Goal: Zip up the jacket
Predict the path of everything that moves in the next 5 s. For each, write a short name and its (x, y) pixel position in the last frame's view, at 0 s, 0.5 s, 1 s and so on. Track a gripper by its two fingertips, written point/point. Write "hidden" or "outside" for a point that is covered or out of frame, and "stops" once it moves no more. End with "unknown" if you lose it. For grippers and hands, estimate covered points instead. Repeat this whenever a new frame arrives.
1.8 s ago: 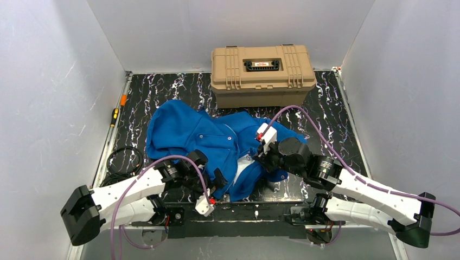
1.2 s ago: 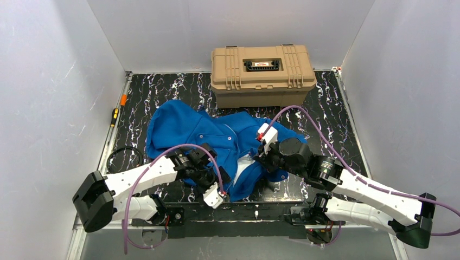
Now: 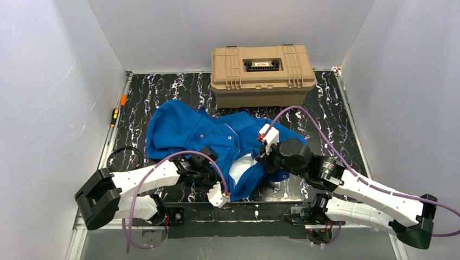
left gripper: (216, 169)/(219, 175) (219, 148)/(222, 153) (223, 127)/(225, 131) (225, 113)/(226, 115) (227, 115)/(228, 118) (229, 118)/(230, 121) (230, 125)/(230, 128) (230, 137)/(230, 140) (228, 144)/(228, 147) (230, 142)/(231, 145) (233, 137)/(234, 140)
right gripper: (256, 157)/(257, 160) (251, 155)/(252, 158) (246, 154)/(247, 156) (240, 148)/(241, 151) (240, 142)/(241, 145) (241, 136)/(241, 139) (241, 133)/(242, 136) (240, 130)/(241, 133) (234, 132)/(235, 135) (236, 140)/(237, 143) (239, 141)/(241, 143)

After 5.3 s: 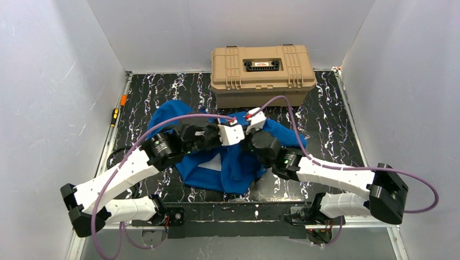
right gripper: (242, 141)/(243, 144) (243, 129)/(244, 132) (243, 130)/(243, 133) (241, 132)/(242, 135) (240, 134)/(241, 137) (244, 134)/(244, 137) (245, 135)/(246, 138) (244, 136)/(245, 139) (243, 136)/(244, 139) (245, 136)/(246, 139) (242, 139)/(243, 142)

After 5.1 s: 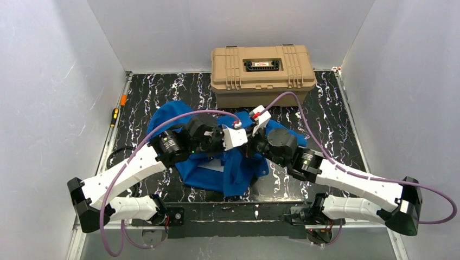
blue jacket: (216, 148) (216, 148) (219, 149) (220, 155) (219, 161) stops
left gripper: (238, 138)/(239, 141) (235, 142)/(235, 145) (226, 142)/(226, 145) (224, 127)/(224, 129) (227, 125)/(227, 128) (229, 127)/(228, 130) (230, 129)/(229, 133) (221, 127)/(220, 131) stops
right gripper: (242, 140)/(242, 143) (239, 139)/(240, 142) (253, 138)/(254, 141) (249, 139)/(249, 142) (248, 137)/(248, 139) (249, 136)/(250, 139) (250, 137)/(251, 140) (247, 134)/(248, 137) (242, 136)/(243, 139) (239, 134)/(240, 137) (237, 134)/(238, 137)

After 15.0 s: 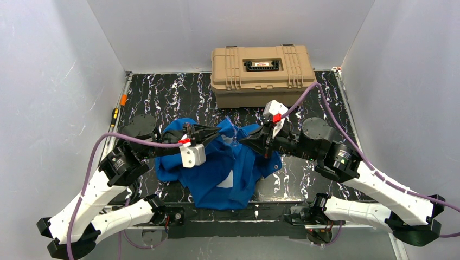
left gripper: (221, 127)/(220, 131) (221, 129)/(220, 132) (222, 129)/(220, 133) (222, 133)/(221, 136) (221, 138)/(220, 140) (221, 144)/(220, 147) (222, 145)/(221, 148) (223, 145)/(222, 148) (225, 146)/(224, 149) (227, 142)/(226, 145) (227, 141)/(226, 144)
right gripper: (239, 139)/(239, 142) (239, 139)/(239, 142) (239, 139)/(239, 142) (239, 139)/(239, 142) (238, 141)/(238, 144) (236, 149)/(237, 152) stops

